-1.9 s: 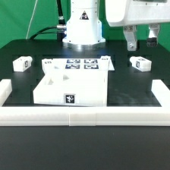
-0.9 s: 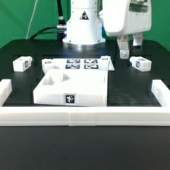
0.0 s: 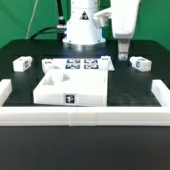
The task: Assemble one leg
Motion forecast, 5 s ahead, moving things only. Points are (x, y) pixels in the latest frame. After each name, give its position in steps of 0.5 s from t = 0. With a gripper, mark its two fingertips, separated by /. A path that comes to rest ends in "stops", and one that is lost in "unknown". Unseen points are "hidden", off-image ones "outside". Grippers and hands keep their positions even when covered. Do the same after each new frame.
white square tabletop: (73, 87) (73, 87) (73, 87) (73, 87) (72, 87) (72, 87) (71, 88) (78, 89) (87, 90) (113, 95) (124, 98)
gripper: (123, 59)/(123, 56) (104, 58)/(104, 54) (99, 61)/(100, 57) (84, 73)/(86, 67) (84, 82)/(87, 74) (85, 79)/(86, 77) (85, 78)/(86, 77) (92, 77)/(91, 76) (94, 77)/(94, 76) (113, 80)/(113, 79) (124, 84)/(124, 82)

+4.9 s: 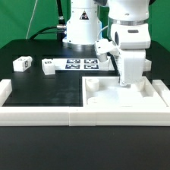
white square tabletop: (123, 99) (129, 98) (128, 99) stops
gripper: (123, 84)/(122, 83) (128, 84)/(128, 83) (127, 86)/(125, 80) (128, 89)/(125, 77) (126, 81)/(124, 70) (123, 66)/(124, 57) (119, 66)/(129, 58) (124, 61)/(143, 58) (123, 59)/(142, 56) (130, 55)/(148, 52) (131, 61)/(149, 59)

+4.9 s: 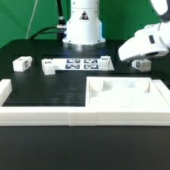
white table leg with tags: (141, 64) (141, 64) (140, 64) (139, 64) (138, 57) (137, 50) (138, 46) (137, 44) (135, 44) (132, 44) (149, 49)
gripper: (131, 61)/(149, 58) (132, 63)/(149, 60) (135, 64)/(146, 62) (137, 64)/(144, 62) (137, 64)/(144, 62) (133, 46)/(141, 44) (135, 49)/(143, 48) (133, 41)/(142, 40) (129, 40)/(138, 39) (126, 40)/(135, 39) (142, 45)/(152, 44)

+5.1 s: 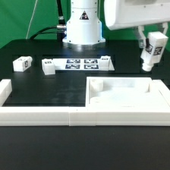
white table leg with tags: (154, 50) (157, 51) (158, 54) (160, 57) (161, 59) (161, 71) (160, 81) (159, 83) stops
gripper: (148, 47)/(158, 45) (149, 48)/(159, 46) (134, 55)/(145, 53) (156, 54)/(167, 52) (155, 55)/(166, 53) (153, 69)/(164, 66) (154, 78)/(165, 75) (153, 79)/(164, 77) (150, 80)/(162, 78) (149, 80)/(164, 78) (143, 82)/(168, 77)

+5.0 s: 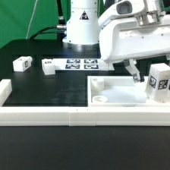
gripper: (143, 82)/(168, 77) (149, 65)/outside (150, 69)/outside (151, 71)/outside (151, 73)/outside (151, 76)/outside (157, 74)/(168, 70) (156, 74)/(168, 70) (151, 74)/(167, 72) (151, 73)/(165, 74) (150, 72)/(168, 75)

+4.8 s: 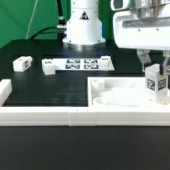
white table leg with tags: (156, 85) (158, 85) (160, 86) (160, 86) (159, 86) (158, 86) (157, 85) (156, 85) (157, 85) stops
gripper: (151, 72)/(163, 74) (145, 72)/outside (146, 75)/outside (145, 80)/outside (153, 79)/(167, 76) (153, 79)/(166, 76) (148, 77)/(164, 77) (150, 75)/(162, 77) (152, 75)/(163, 78) (142, 74)/outside (143, 79)/outside

